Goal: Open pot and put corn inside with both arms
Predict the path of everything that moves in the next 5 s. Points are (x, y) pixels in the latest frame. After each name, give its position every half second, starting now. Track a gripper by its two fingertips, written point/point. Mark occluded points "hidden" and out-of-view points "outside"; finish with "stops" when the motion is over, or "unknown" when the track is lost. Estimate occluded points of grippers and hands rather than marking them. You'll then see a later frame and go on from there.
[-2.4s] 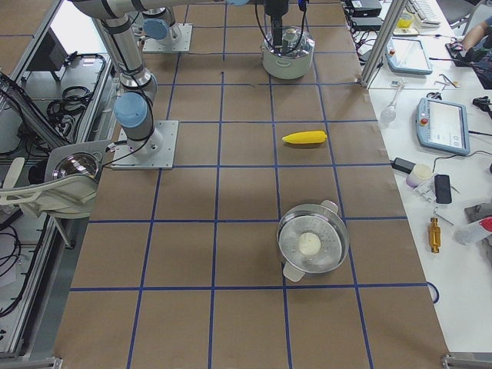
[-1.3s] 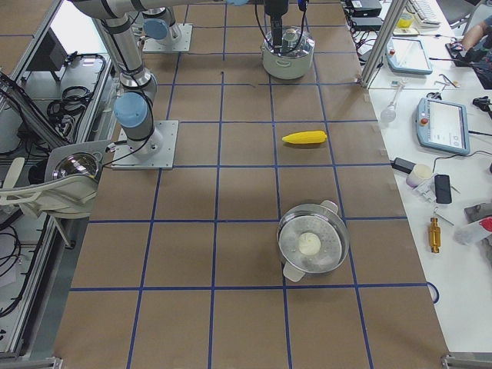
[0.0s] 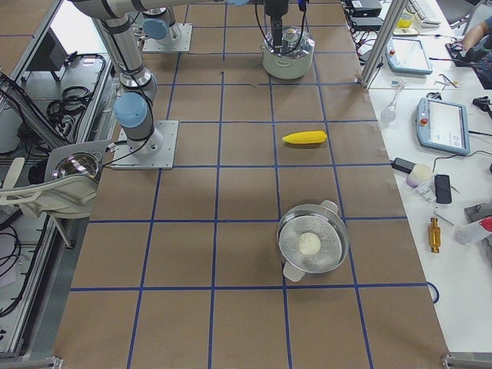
glass pot lid: (289, 40) (289, 40) (289, 40) (289, 40) (289, 40) (289, 40) (289, 40) (289, 37) (287, 28) (285, 18) (283, 11)
robot's left gripper: outside outside (292, 9)/(294, 18) (295, 25)/(298, 34) (293, 25)/(295, 36) (291, 29)/(293, 39) (291, 33)/(293, 40) (292, 30)/(293, 36) (291, 11)/(293, 16) outside/(290, 3) (283, 4)/(284, 9)
robot's right gripper: (276, 38)/(277, 53) (276, 38)/(277, 53) (276, 38)/(277, 53) (276, 38)/(277, 53) (276, 38)/(277, 53) (276, 38)/(277, 53) (276, 38)/(277, 53) (276, 37)/(277, 53) (277, 36)/(278, 52) (277, 37)/(278, 53) (285, 48)/(286, 64)

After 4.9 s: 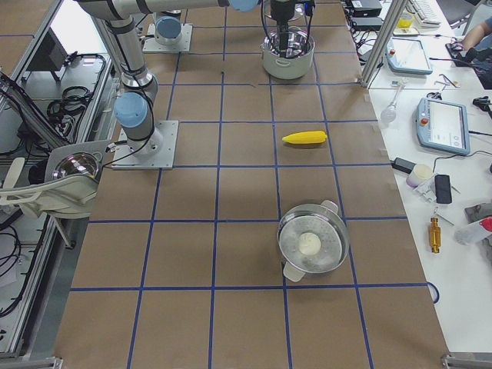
yellow corn cob: (304, 138) (304, 138) (304, 138) (304, 138) (304, 138) (307, 116) (309, 78) (295, 52) (286, 40) (285, 44) (286, 46)
glass pot lid: (283, 11) hidden (276, 22) stops
robot's left gripper: (284, 2)/(285, 7) (279, 12)/(281, 17) (278, 17)/(279, 21) (279, 8)/(281, 16) outside outside outside stops
robot's right gripper: (282, 42)/(283, 57) (296, 75)/(297, 91) (304, 112)/(305, 128) (301, 127)/(301, 142) (301, 133)/(301, 143) (304, 129)/(305, 135) (306, 76)/(307, 80) (288, 41)/(288, 45) (282, 39)/(282, 43) (284, 30)/(284, 41) (279, 32)/(280, 46)

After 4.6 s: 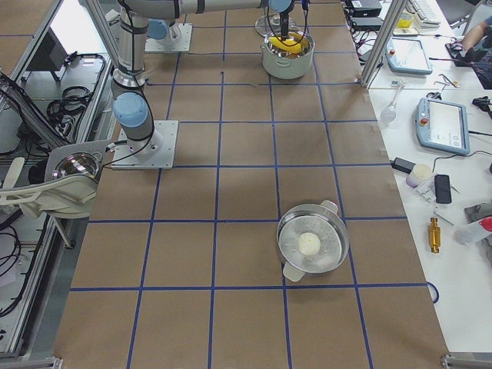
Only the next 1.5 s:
robot's right gripper: (283, 28)/(284, 41) (277, 34)/(279, 47) (274, 40)/(276, 55) (275, 41)/(277, 56)

